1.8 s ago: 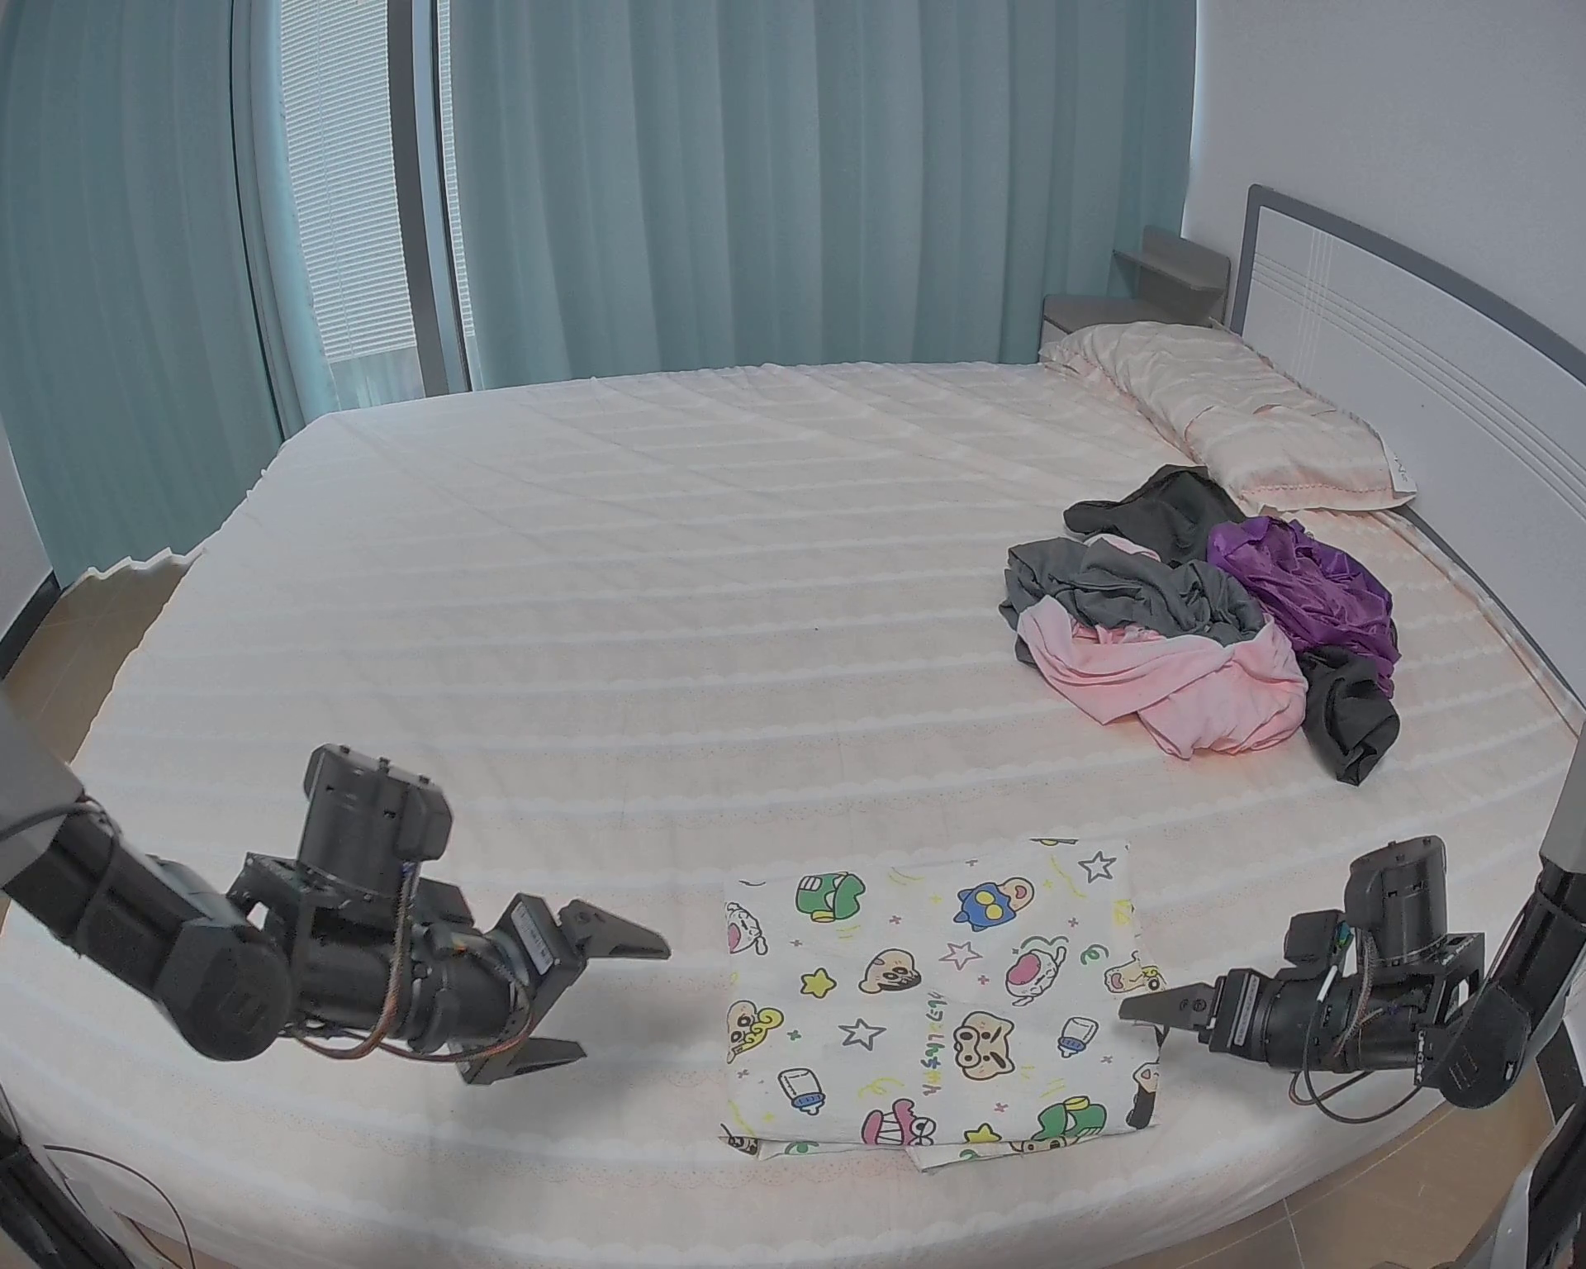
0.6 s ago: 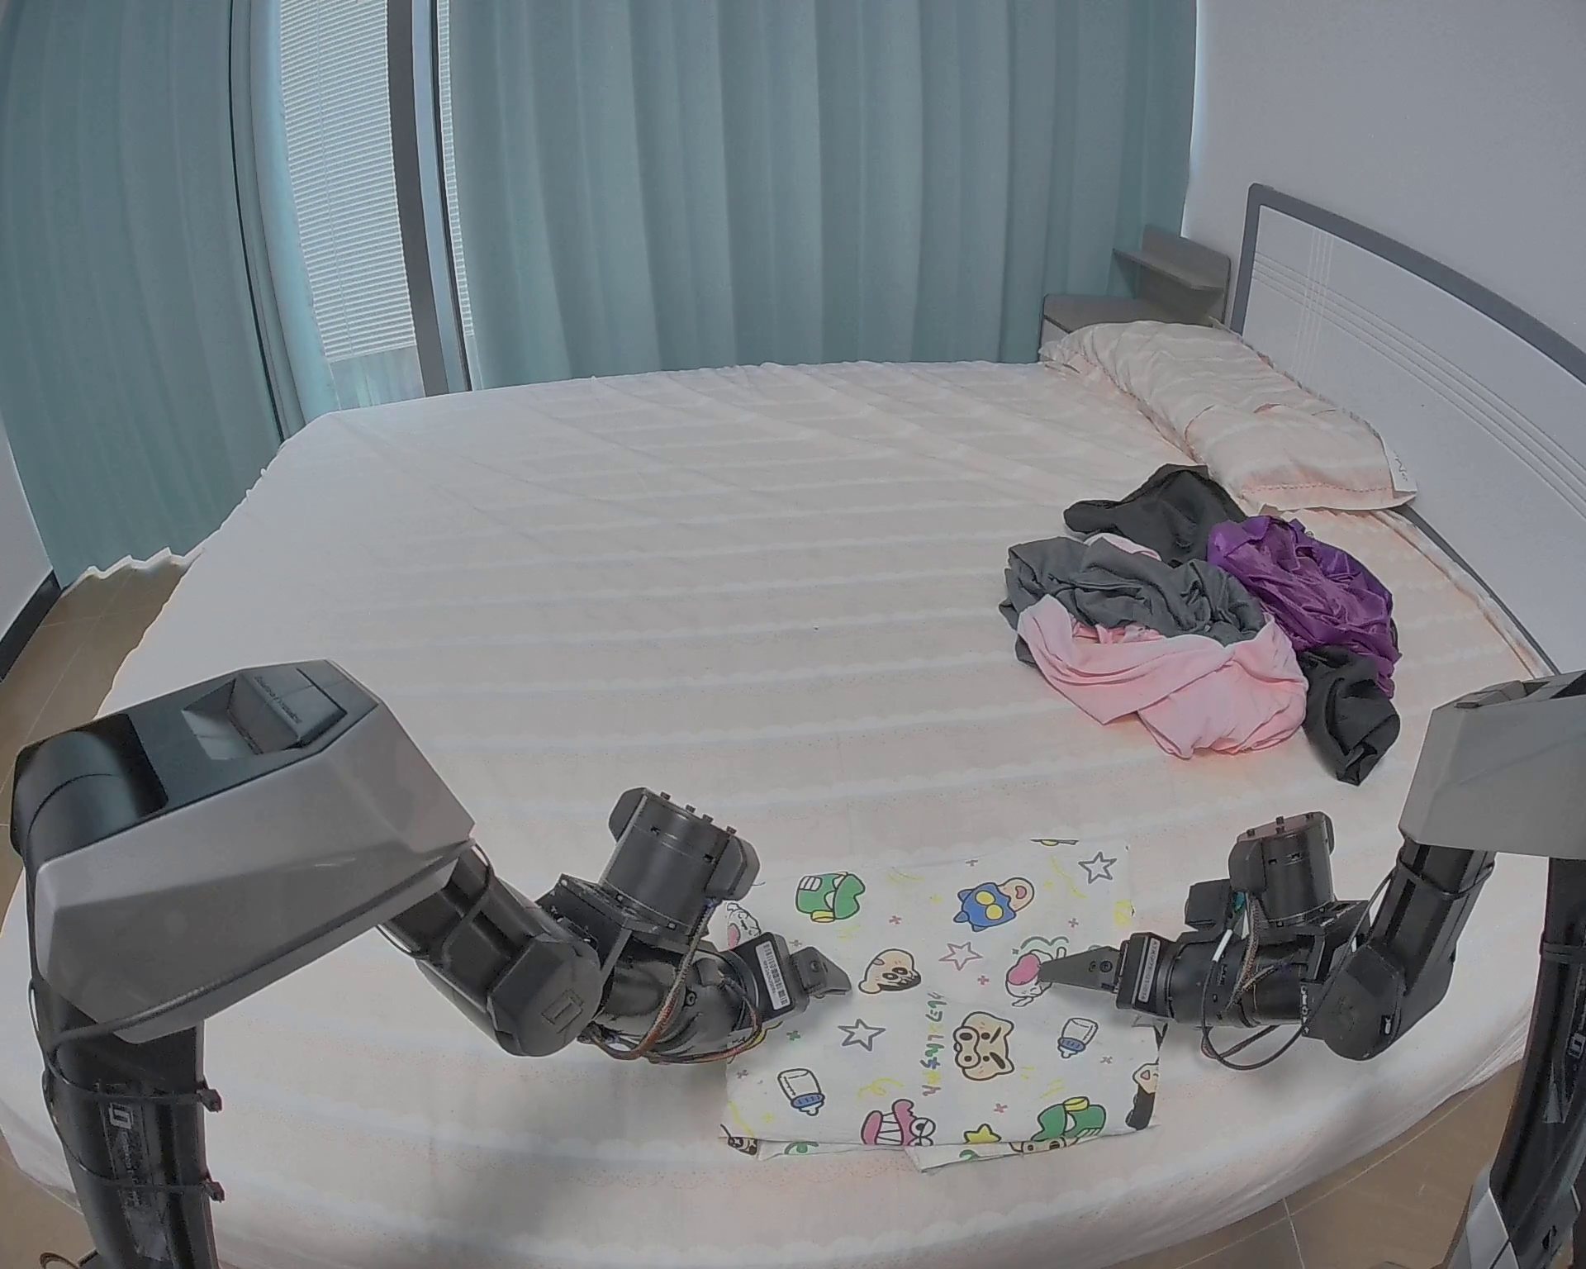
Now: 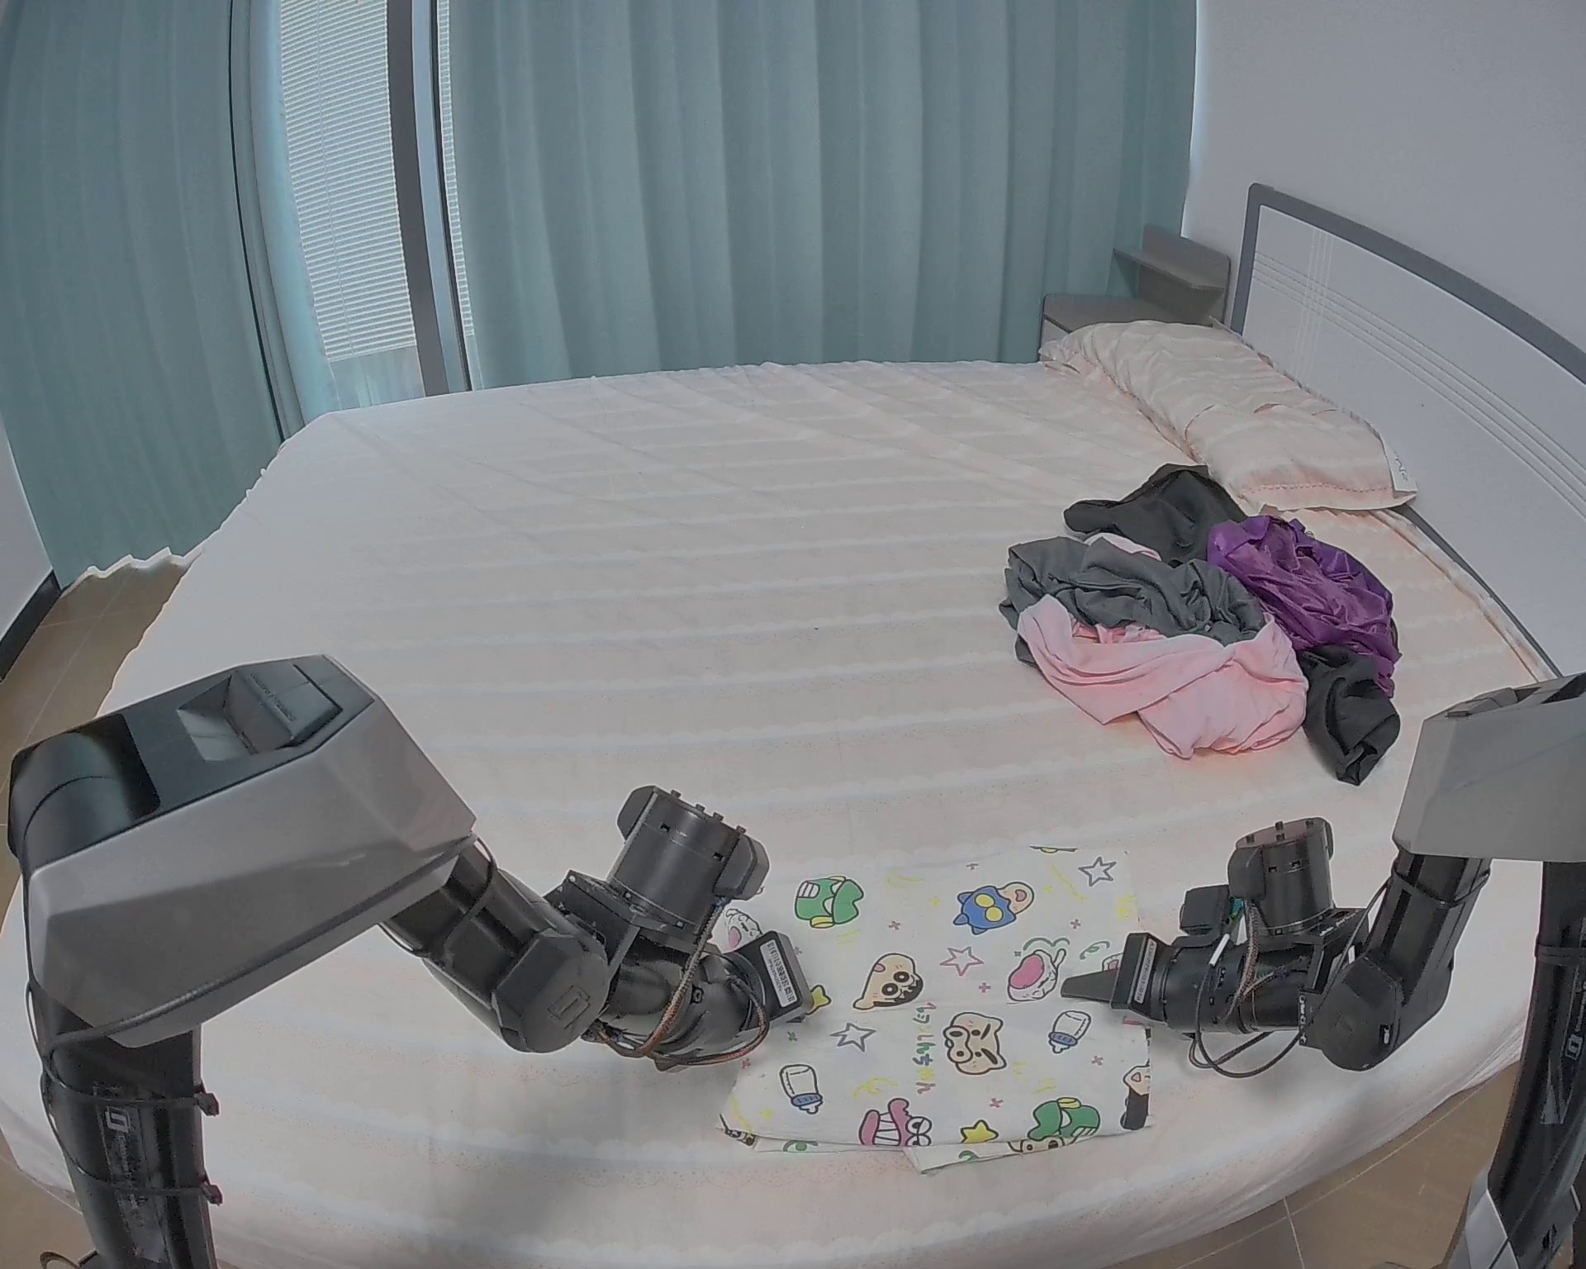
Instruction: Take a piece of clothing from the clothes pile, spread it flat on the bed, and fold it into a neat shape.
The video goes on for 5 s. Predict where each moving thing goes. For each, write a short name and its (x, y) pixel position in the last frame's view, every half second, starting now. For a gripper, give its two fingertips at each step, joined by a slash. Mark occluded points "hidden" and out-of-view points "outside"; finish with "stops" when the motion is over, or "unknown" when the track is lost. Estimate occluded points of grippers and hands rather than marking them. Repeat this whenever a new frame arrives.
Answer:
white cartoon-print garment: (934, 1009) (932, 1011) (927, 1011) (931, 1010) (935, 1009) (930, 1016) (918, 1029) stops
robot's left gripper: (780, 1019)/(795, 1012) (781, 1020)/(795, 1011) (776, 1014)/(791, 1006) (774, 1013)/(789, 1004) (777, 1006)/(792, 997) (771, 1011)/(786, 1003) (686, 1074)/(799, 1019) (625, 1071)/(745, 1020) (626, 1062)/(747, 1009) (633, 1059)/(752, 1002) (729, 1008)/(824, 911)
robot's right gripper: (1067, 985)/(1074, 988) (1074, 971)/(1080, 975) (1082, 957)/(1088, 960) (1085, 950)/(1091, 954) (1090, 942)/(1096, 945) (1088, 942)/(1094, 946) (1062, 948)/(1127, 983) (1086, 1057)/(1159, 1059) (1125, 1107)/(1133, 1106) (1145, 1134)/(1150, 1132) (1110, 1133)/(1186, 1107)

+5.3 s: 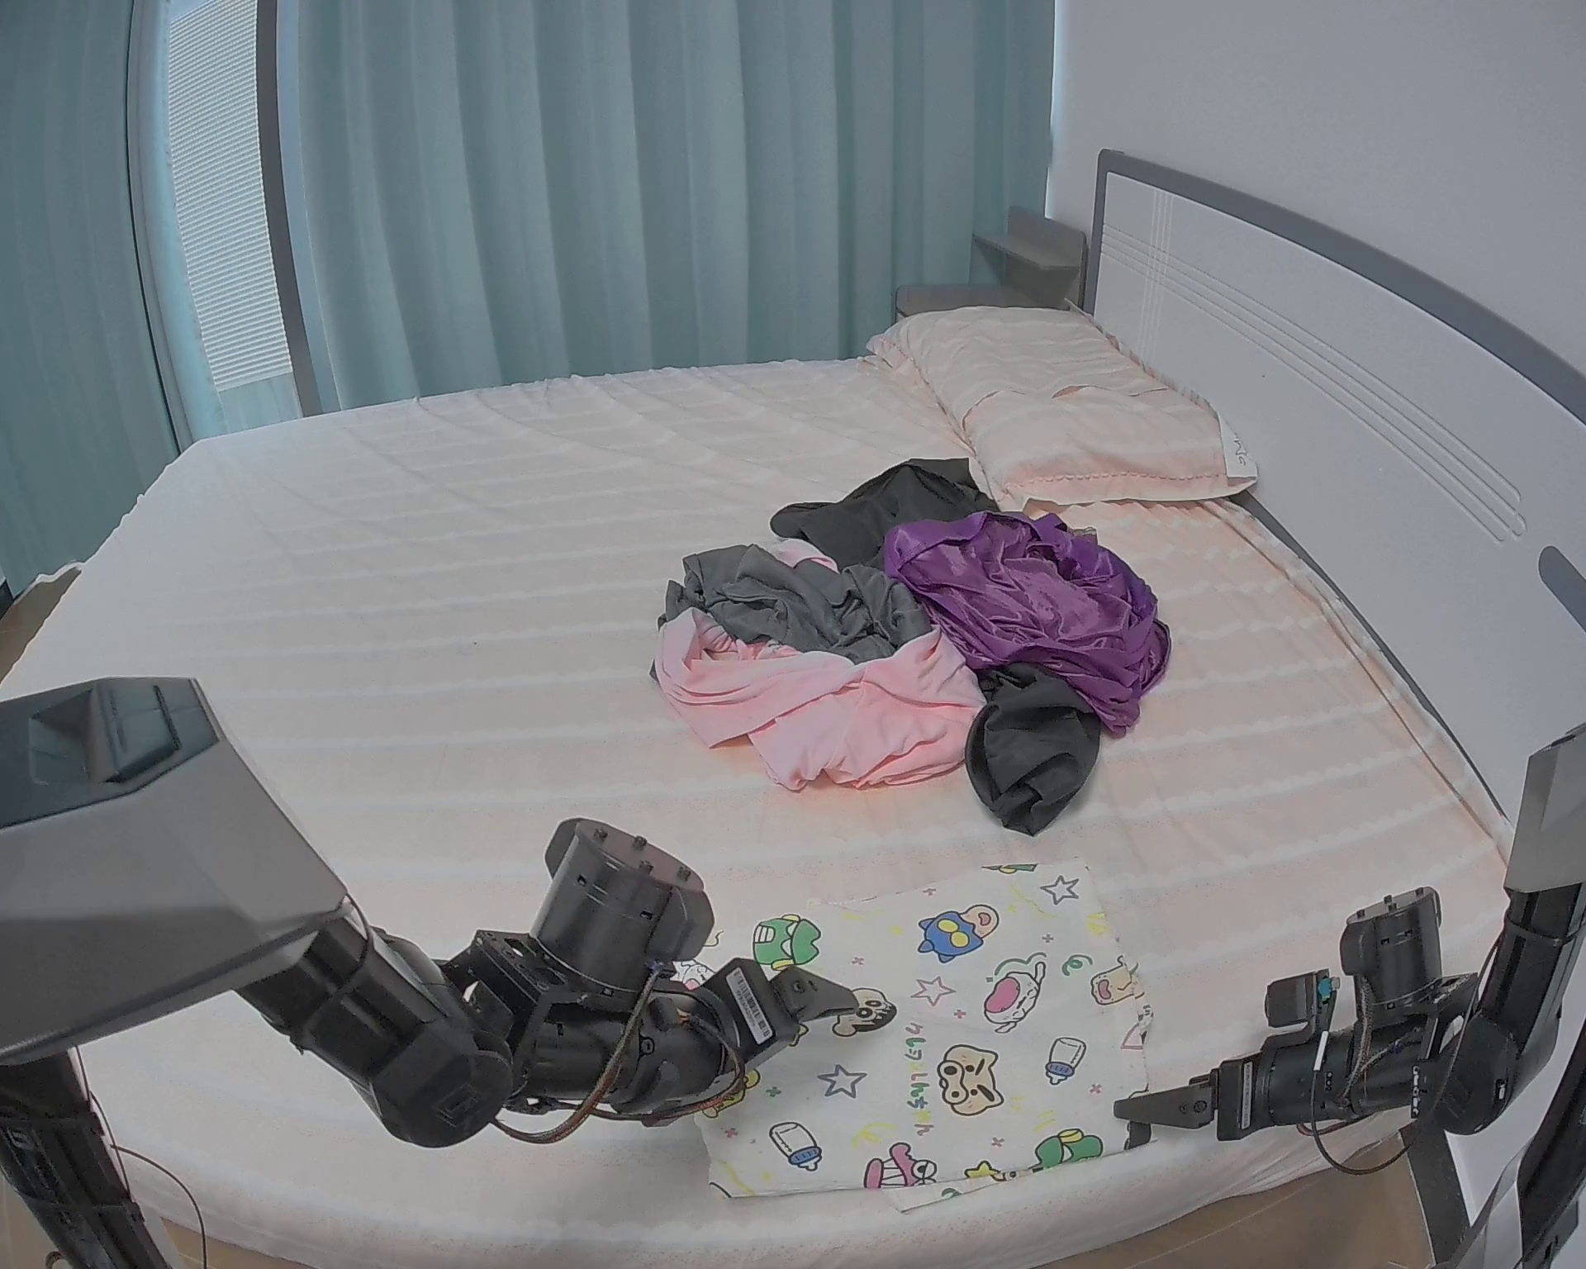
robot's left gripper: (741, 1079)/(849, 1002) (734, 1139)/(859, 1096) (717, 1113)/(843, 1063) (688, 1143)/(813, 1096) (693, 1155)/(818, 1110) (693, 1160)/(818, 1117) (701, 1135)/(821, 1078) (712, 1081)/(824, 1008) (701, 1066)/(813, 987) (742, 1079)/(848, 1008) (731, 1093)/(842, 1024)
robot's right gripper: (1119, 1104)/(1193, 1083) (1131, 998)/(1200, 1002) (1088, 880)/(1153, 910) (1025, 849)/(1094, 878) (1062, 863)/(1066, 864) (1078, 839)/(1082, 841) (1101, 843)/(1105, 845) (1078, 835)/(1119, 855) (1086, 807)/(1154, 843) (1097, 872)/(1168, 905) (1108, 1046)/(1181, 1046)

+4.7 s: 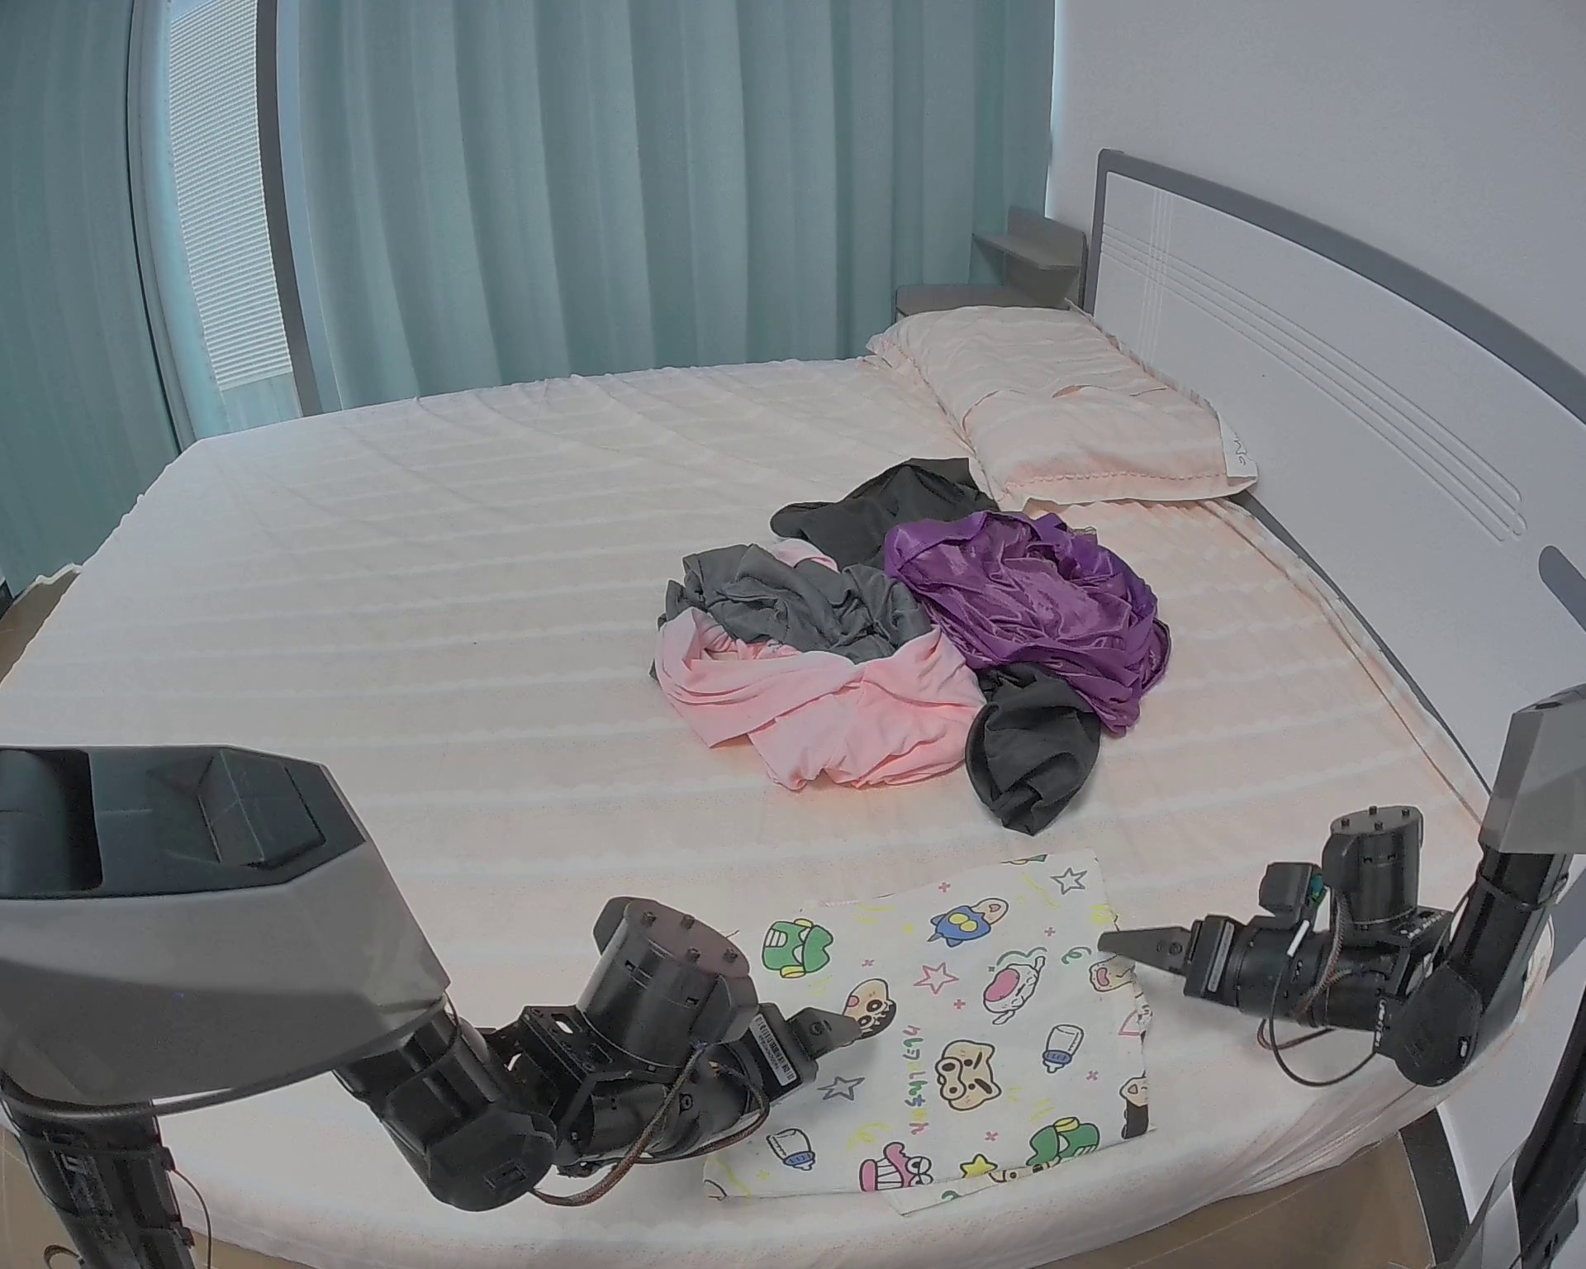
robot's left gripper: (741, 1096)/(850, 1029) (725, 1091)/(836, 1022) (729, 1090)/(840, 1021) (727, 1095)/(838, 1027) (702, 1065)/(809, 990) (442, 872)/(535, 784) (107, 823)/(180, 745) outside outside outside/(48, 1020) (58, 1037)/(164, 1098)
robot's right gripper: (1104, 934)/(1176, 961) (1099, 1093)/(1173, 1083) (1122, 1126)/(1134, 1123) (1137, 1134)/(1142, 1133) (1104, 1134)/(1181, 1111) (1227, 949)/(1300, 940) (1388, 897)/(1446, 885) (1430, 1058)/(1485, 1016) (1435, 1118)/(1503, 1043) (1441, 1122)/(1531, 1020) (1464, 1101)/(1556, 1012)

